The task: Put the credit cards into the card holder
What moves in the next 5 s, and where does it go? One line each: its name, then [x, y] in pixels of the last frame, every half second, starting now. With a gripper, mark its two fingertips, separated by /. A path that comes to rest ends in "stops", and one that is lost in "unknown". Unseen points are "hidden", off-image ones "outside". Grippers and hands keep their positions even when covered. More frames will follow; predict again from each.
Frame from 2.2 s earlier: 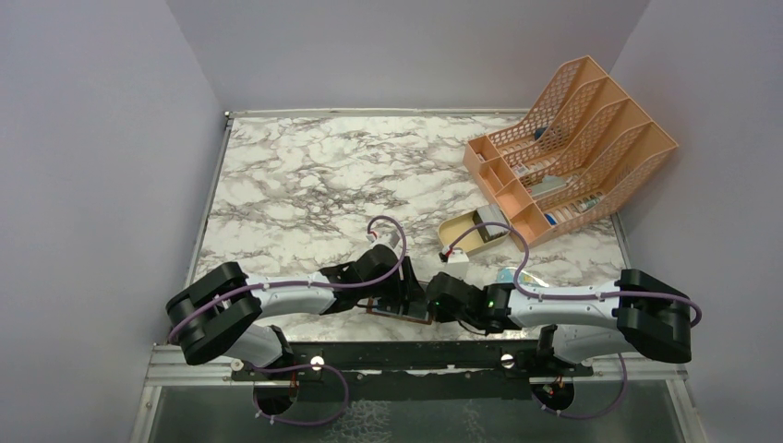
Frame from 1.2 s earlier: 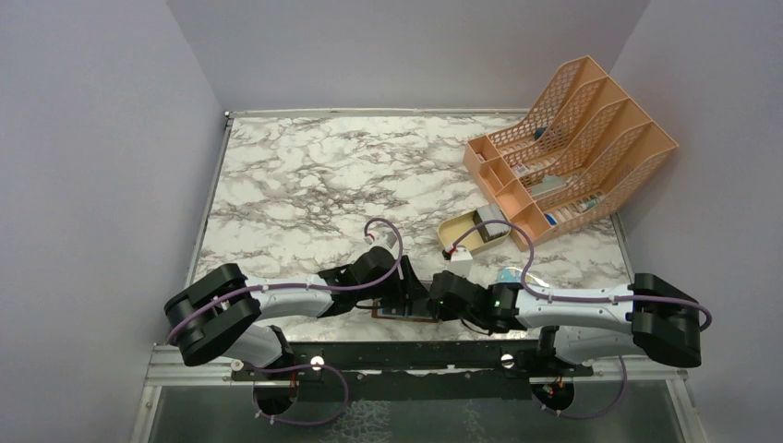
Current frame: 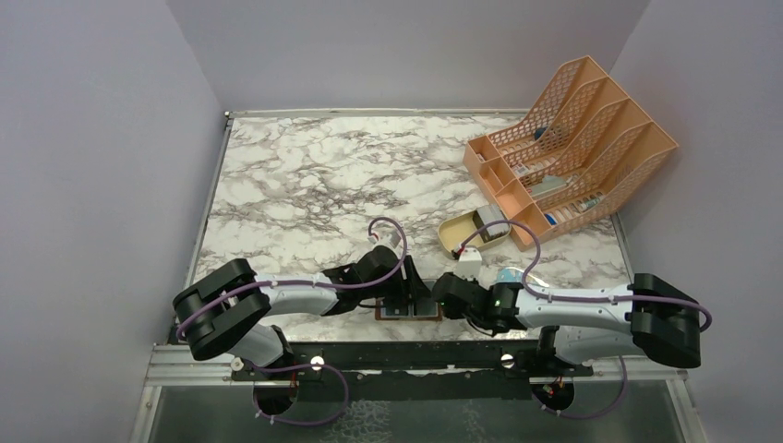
robot's left gripper: [414, 297]/[431, 293] [416, 296]/[432, 292] [404, 283]/[422, 279] [378, 274]/[396, 267] [384, 284]/[400, 277] [385, 286]/[400, 278] [385, 286]/[401, 278] [390, 289]/[405, 281] [394, 292]/[409, 284] [415, 287]/[431, 281] [415, 287]/[433, 283]
robot's right gripper: [442, 301]/[446, 301] [439, 302]/[442, 301] [441, 297]/[446, 297] [406, 290]/[411, 289] [405, 296]/[408, 295] [407, 299]/[410, 299] [407, 300]/[409, 299] [407, 300]/[409, 299] [410, 300]/[413, 299] [431, 277]/[435, 276] [441, 250]/[447, 248]

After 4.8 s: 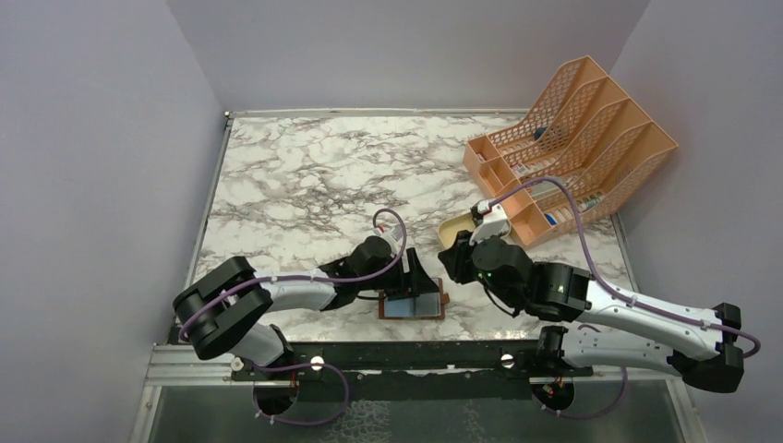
robot's left gripper: [420, 292]/[437, 287] [394, 273]/[422, 271] [367, 268]/[399, 270] [360, 257]/[393, 262] [356, 257]/[390, 262] [354, 257]/[388, 262] [354, 257]/[388, 262] [354, 261]/[387, 265] [355, 264]/[389, 267] [362, 270]/[394, 272] [386, 278]/[411, 275]
robot's right gripper: [440, 253]/[445, 252] [448, 235]/[455, 233] [465, 218]/[478, 214] [472, 214]/[487, 209] [479, 214]/[494, 209] [479, 216]/[495, 210] [482, 214]/[491, 211] [482, 213]/[488, 211] [484, 211]/[486, 210] [477, 206]/[478, 206] [459, 215]/[460, 215]

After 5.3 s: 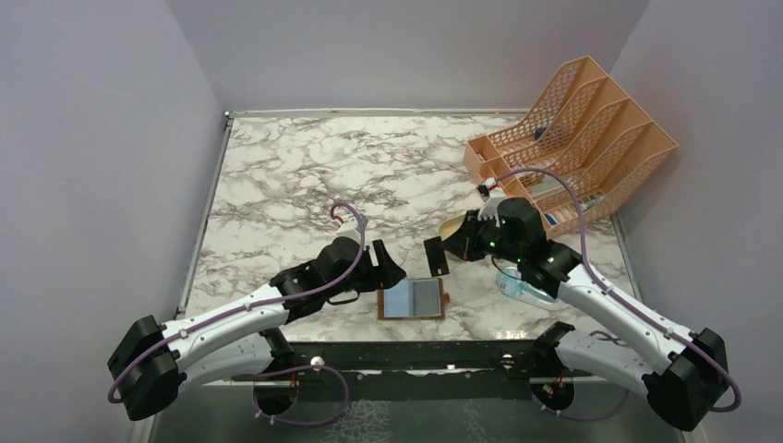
black credit card: [436, 256] [426, 281] [422, 290] [420, 296] [420, 297] [418, 297] stops
robot's left gripper: [384, 275]/[404, 272] [384, 287]/[384, 287] [381, 294]/[381, 294] [381, 297]/[381, 297] [382, 297]/[382, 297] [383, 298]/[383, 298] stops
robot's right gripper: [442, 243]/[443, 243] [432, 271]/[433, 271] [427, 277]/[428, 277] [426, 283]/[427, 284] [427, 285]/[428, 286] [425, 283]/[426, 284] [423, 285]/[424, 285] [423, 285]/[424, 286] [425, 285]/[426, 285] [416, 284]/[424, 286] [413, 289]/[425, 291]

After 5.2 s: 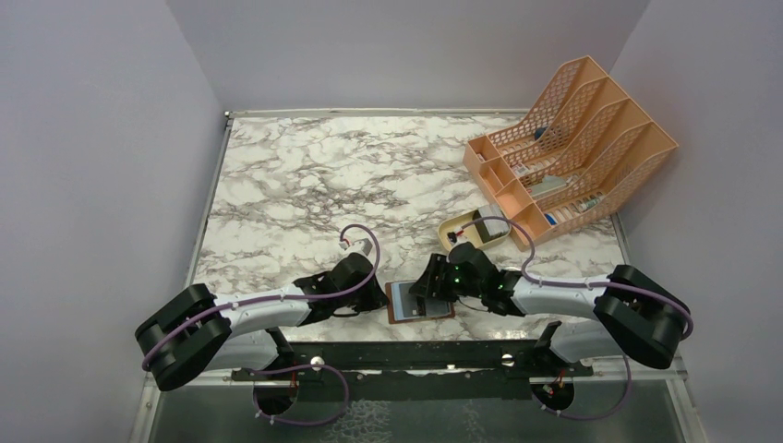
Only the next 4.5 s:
brown card holder: [420, 300] [420, 300] [415, 297] [414, 294] [414, 294] [414, 294] [411, 294] [409, 295] stops
black credit card: [412, 300] [409, 300] [406, 297] [401, 297] [401, 297] [401, 297] [398, 297] [395, 296] stops
robot's left gripper: [388, 300]/[388, 300] [388, 300]/[388, 300] [383, 299]/[385, 299] [372, 280]/[392, 279] [365, 277]/[386, 276] [379, 287]/[396, 288] [387, 297]/[402, 299] [377, 294]/[393, 294] [367, 290]/[386, 290] [371, 281]/[395, 281]
robot's right gripper: [411, 289]/[423, 292] [408, 292]/[417, 294] [404, 286]/[416, 287] [414, 251]/[431, 247] [455, 228]/[473, 222] [478, 222]/[494, 216] [484, 219]/[494, 215] [485, 218]/[489, 216] [485, 217]/[486, 216] [481, 214]/[482, 214]

